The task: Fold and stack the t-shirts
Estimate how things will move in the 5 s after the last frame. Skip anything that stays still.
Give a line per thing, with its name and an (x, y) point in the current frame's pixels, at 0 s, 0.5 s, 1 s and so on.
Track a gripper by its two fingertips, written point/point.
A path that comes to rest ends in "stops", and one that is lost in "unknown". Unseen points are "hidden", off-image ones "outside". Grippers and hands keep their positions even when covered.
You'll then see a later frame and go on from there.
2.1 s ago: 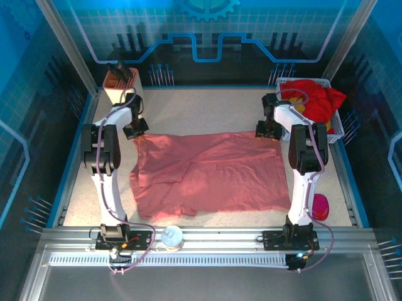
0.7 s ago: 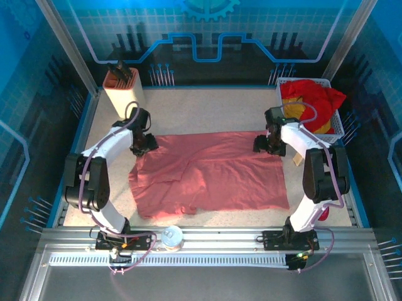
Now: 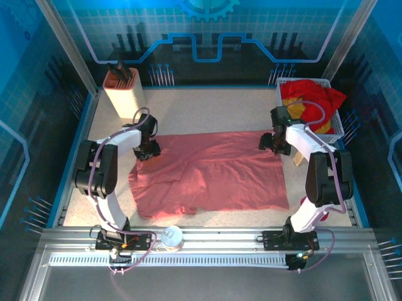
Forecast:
dusty pink t-shirt: (208, 174) (208, 171) (207, 166) (206, 163) (206, 163) (206, 163) (206, 163) (206, 163) (206, 162) (205, 158) (204, 153)
robot's left gripper: (147, 158)/(155, 155) (151, 148)/(157, 146) (154, 137)/(157, 137) (151, 139)/(153, 138) (143, 159)/(153, 156) (141, 190)/(151, 184) (144, 207)/(153, 200) (143, 205)/(152, 199) (148, 191)/(149, 191) (152, 173)/(153, 173) (147, 158)/(155, 155)
robot's right gripper: (264, 148)/(280, 151) (252, 144)/(266, 146) (247, 132)/(260, 134) (244, 133)/(261, 135) (251, 143)/(273, 147) (260, 181)/(281, 190) (265, 192)/(282, 202) (269, 196)/(280, 203) (272, 189)/(272, 189) (271, 167)/(271, 167) (265, 157)/(271, 160)

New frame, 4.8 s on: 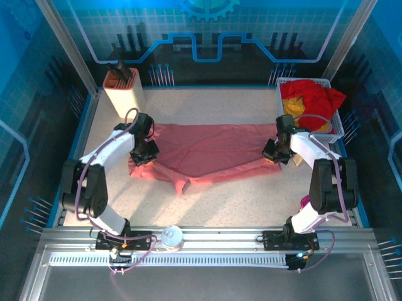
robot's left gripper: (151, 161)/(152, 160) (144, 161)/(152, 157) (143, 179)/(150, 175) (141, 178)/(148, 174) (143, 173)/(146, 172) (144, 170)/(144, 170) (142, 169)/(143, 169) (144, 170)/(144, 170) (146, 168)/(147, 168) (144, 163)/(144, 163) (141, 159)/(141, 159)
robot's right gripper: (268, 159)/(268, 159) (261, 150)/(276, 159) (260, 151)/(278, 160) (259, 151)/(276, 160) (258, 152)/(274, 161) (267, 153)/(278, 160) (269, 150)/(275, 154) (268, 151)/(270, 152) (272, 151)/(272, 151) (280, 153)/(280, 153) (285, 164)/(285, 165)

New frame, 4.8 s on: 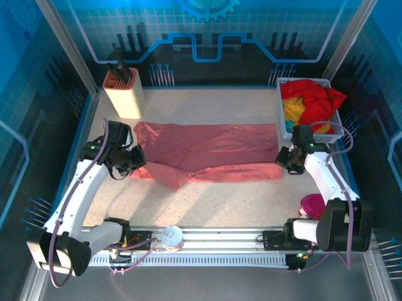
robot's left gripper: (143, 163)/(143, 163) (138, 148)/(138, 148) (139, 139)/(139, 138) (141, 137)/(141, 137) (144, 136)/(144, 136) (143, 134)/(150, 129) (151, 156)/(160, 148) (162, 164)/(170, 156) (168, 162)/(173, 156) (172, 154)/(172, 154) (178, 139)/(179, 138)
robot's right gripper: (282, 163)/(283, 163) (282, 159)/(282, 160) (280, 154)/(280, 154) (276, 151)/(281, 154) (272, 146)/(282, 150) (272, 151)/(281, 156) (270, 151)/(280, 155) (267, 151)/(277, 155) stops

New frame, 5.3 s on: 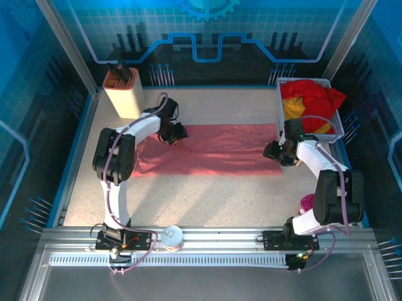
dusty pink t-shirt: (205, 150) (205, 150) (205, 150) (205, 150) (208, 148) (214, 149) (218, 160) (218, 162) (217, 164) (218, 164) (221, 155)
robot's left gripper: (179, 141)/(185, 139) (190, 136)/(194, 134) (185, 134)/(193, 131) (163, 161)/(175, 157) (170, 151)/(180, 148) (186, 138)/(196, 136) (210, 138)/(219, 136) (202, 121)/(214, 119) (174, 143)/(187, 141) (161, 167)/(173, 164) (168, 182)/(180, 178)
robot's right gripper: (266, 155)/(276, 159) (263, 156)/(273, 160) (259, 153)/(270, 158) (244, 134)/(257, 138) (241, 139)/(254, 142) (229, 160)/(242, 161) (204, 184)/(217, 186) (210, 151)/(226, 156) (211, 131)/(226, 131) (215, 131)/(229, 131) (221, 113)/(234, 117)

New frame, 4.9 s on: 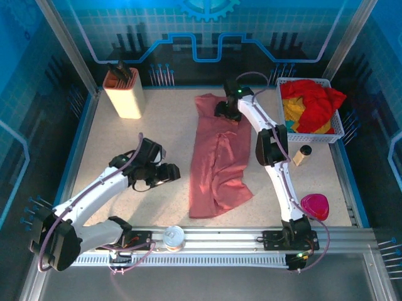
dusty pink t-shirt: (220, 156) (222, 153) (223, 150) (224, 147) (224, 147) (224, 147) (224, 147) (224, 149) (223, 159) (222, 151) (222, 141)
robot's left gripper: (166, 181)/(178, 177) (180, 188)/(192, 185) (183, 192)/(193, 189) (188, 195)/(196, 193) (194, 196)/(199, 195) (195, 197)/(197, 196) (195, 197)/(197, 197) (197, 201)/(197, 201) (196, 214)/(197, 214) (200, 187)/(200, 187) (201, 162)/(202, 162)
robot's right gripper: (218, 116)/(231, 119) (220, 103)/(233, 109) (230, 108)/(248, 114) (254, 175)/(265, 178) (251, 198)/(258, 201) (251, 198)/(257, 201) (248, 198)/(249, 199) (251, 202)/(252, 202) (259, 209)/(259, 209) (254, 189)/(254, 189) (251, 159)/(251, 160)

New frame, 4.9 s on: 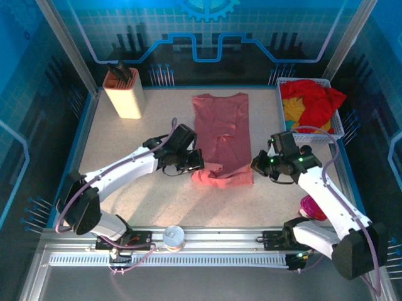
dusty pink t-shirt: (222, 142) (222, 137) stops
robot's left gripper: (202, 168)/(202, 167) (203, 145)/(203, 145) (203, 136)/(203, 136) (202, 132)/(203, 132) (191, 131)/(204, 125) (199, 149)/(210, 145) (202, 166)/(212, 161) (195, 167)/(204, 163) (188, 156)/(198, 152) (187, 171)/(194, 168) (190, 171)/(196, 168)
robot's right gripper: (252, 167)/(252, 167) (250, 142)/(250, 142) (248, 133)/(248, 133) (245, 131)/(245, 131) (242, 122)/(255, 134) (239, 143)/(250, 151) (235, 161)/(240, 165) (240, 165)/(244, 168) (244, 149)/(258, 159) (246, 168)/(256, 174) (245, 171)/(253, 175)

